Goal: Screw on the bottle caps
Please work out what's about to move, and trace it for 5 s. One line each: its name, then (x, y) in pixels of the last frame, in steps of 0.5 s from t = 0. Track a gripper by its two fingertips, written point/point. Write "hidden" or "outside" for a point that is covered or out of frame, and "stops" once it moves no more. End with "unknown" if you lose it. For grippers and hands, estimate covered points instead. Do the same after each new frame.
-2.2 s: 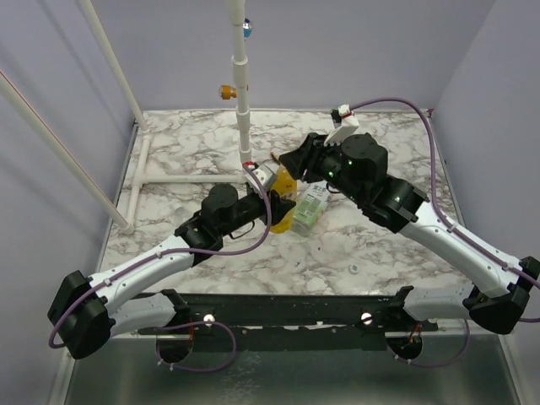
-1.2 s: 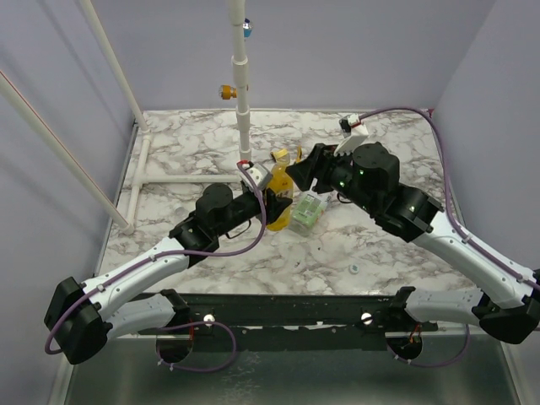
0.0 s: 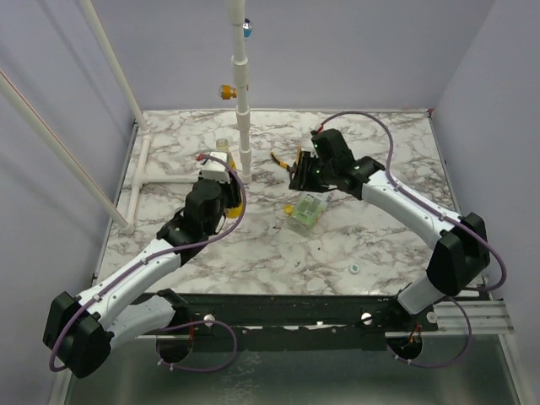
yellow bottle: (229, 181) (240, 201) (249, 215) (250, 222) (249, 224) (252, 223) stops
yellow bottle cap: (289, 208) (289, 208) (289, 210) (289, 211) hidden hidden hidden hidden hidden (291, 182) (291, 181)
clear bottle with green label: (310, 208) (319, 209) (326, 210) stops
robot's left gripper: (228, 179)/(239, 180) (237, 199)/(247, 198) (248, 214)/(258, 213) (241, 220)/(260, 218) (239, 215)/(263, 214) (241, 206)/(265, 205) (240, 203)/(265, 203) (242, 203)/(266, 204) (248, 198)/(271, 201) (261, 175)/(279, 194) (272, 171)/(286, 196)
robot's right gripper: (290, 187)/(299, 188) (288, 213)/(297, 213) (287, 211)/(301, 211) (285, 212)/(296, 210) (287, 219)/(292, 218) (283, 208)/(296, 207) (288, 209)/(296, 208) (286, 205)/(297, 204) (288, 203)/(294, 202) (292, 175)/(295, 177) (290, 179)/(290, 182)

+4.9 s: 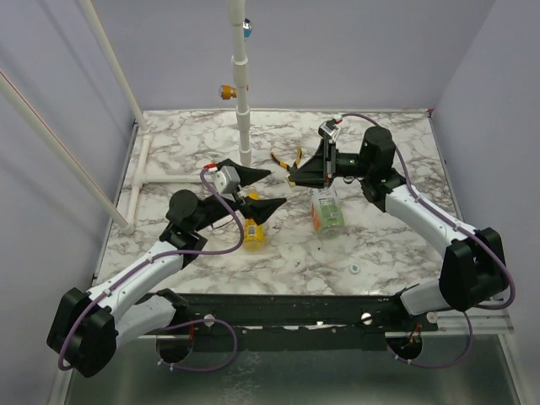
yellow bottle: (253, 222) (252, 223) (251, 223) (251, 223) (251, 223) (251, 223) (251, 223) (251, 223) (246, 218) (238, 209) (239, 208)
yellow bottle cap: (291, 181) (293, 181) (293, 182) (294, 180) hidden hidden hidden (292, 226) (292, 226) (292, 226) hidden
robot's left gripper: (271, 172)/(285, 196) (288, 174)/(301, 200) (288, 171)/(300, 189) (294, 176)/(299, 184) (297, 200)/(302, 205) (290, 223)/(299, 226) (277, 200)/(303, 209) (235, 206)/(262, 205) (247, 216)/(258, 215) (238, 193)/(248, 197) (250, 199)/(259, 208)
robot's right gripper: (290, 179)/(290, 181) (292, 179)/(291, 182) (293, 180)/(291, 184) (292, 177)/(291, 183) (314, 157)/(331, 167) (324, 181)/(345, 191) (326, 182)/(348, 191) (303, 204)/(327, 207) (291, 213)/(312, 211) (283, 228)/(302, 224) (287, 232)/(301, 229)

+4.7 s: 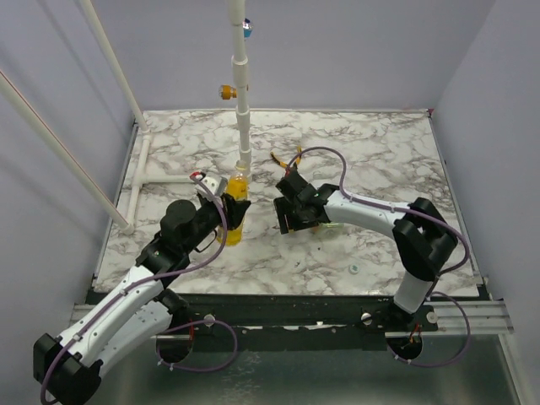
yellow bottle: (235, 206) (241, 209) (247, 213) (248, 212) (246, 210) (245, 208) (245, 209) (250, 212) (258, 218) (261, 224) (263, 224)
yellow bottle cap: (292, 226) hidden hidden (293, 219) (293, 219) hidden (293, 219) hidden hidden (297, 195) (298, 197)
robot's left gripper: (240, 195)/(250, 200) (253, 200)/(262, 210) (256, 202)/(264, 212) (256, 203)/(264, 213) (252, 197)/(261, 206) (252, 198)/(261, 207) (252, 199)/(261, 209) (254, 200)/(263, 210) (268, 210)/(274, 221) (271, 217)/(276, 229) (275, 216)/(279, 228)
robot's right gripper: (283, 230)/(301, 226) (287, 231)/(300, 228) (290, 229)/(296, 228) (296, 204)/(300, 204) (290, 211)/(300, 209) (290, 220)/(301, 218) (289, 221)/(300, 219) (291, 217)/(298, 216) (300, 187)/(305, 187) (300, 198)/(304, 197) (300, 201)/(303, 201)

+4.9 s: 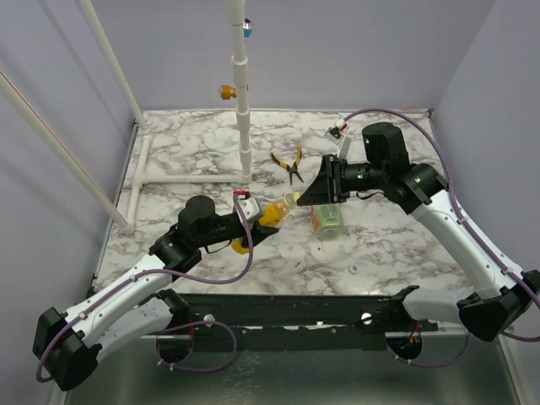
yellow bottle: (262, 224) (264, 225) (265, 225) (267, 225) (272, 225) (274, 222) (276, 219) stops
robot's left gripper: (274, 216)/(279, 228) (277, 218)/(281, 230) (278, 219)/(282, 231) (280, 220)/(284, 232) (284, 219)/(289, 231) (284, 211)/(290, 223) (286, 209)/(291, 220) (287, 208)/(293, 220) stops

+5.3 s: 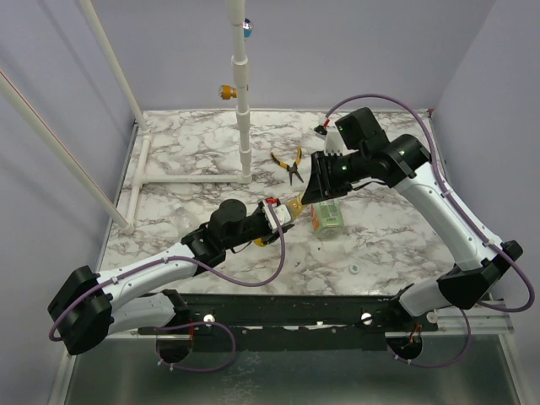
yellow bottle: (279, 219) (279, 219) (280, 219) (283, 217) (287, 214) (289, 213) (291, 211) (291, 211) (289, 207) stops
yellow bottle cap: (303, 198) (302, 198) (301, 198) (303, 192) (305, 190) hidden hidden hidden (304, 178) (299, 173) (295, 171)
robot's left gripper: (290, 211)/(295, 223) (290, 212)/(295, 223) (290, 211)/(296, 223) (294, 206)/(299, 218) (297, 204)/(303, 215) (299, 202)/(305, 213) (301, 200)/(307, 211) (301, 201)/(307, 212) (298, 198)/(305, 209) (296, 195)/(303, 205) (295, 194)/(302, 203)
robot's right gripper: (304, 201)/(310, 201) (303, 202)/(309, 201) (303, 200)/(309, 199) (303, 194)/(310, 192) (305, 191)/(312, 190) (304, 191)/(314, 189) (302, 191)/(318, 188) (298, 186)/(323, 181) (307, 179)/(327, 175) (306, 164)/(320, 161) (296, 167)/(311, 163)

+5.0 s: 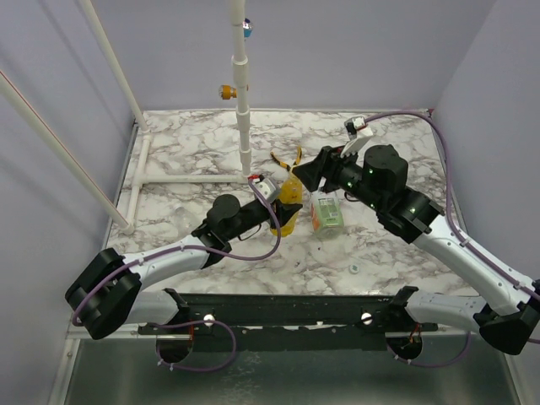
robot's right gripper: (296, 167)/(311, 163) (290, 170)/(306, 166) (288, 172)/(302, 169) (289, 169)/(301, 166) (289, 167)/(299, 164) (291, 167)/(298, 165) (291, 172)/(298, 170) (289, 170)/(296, 168) (287, 165)/(294, 163) (288, 158)/(295, 156) (286, 157)/(294, 156)

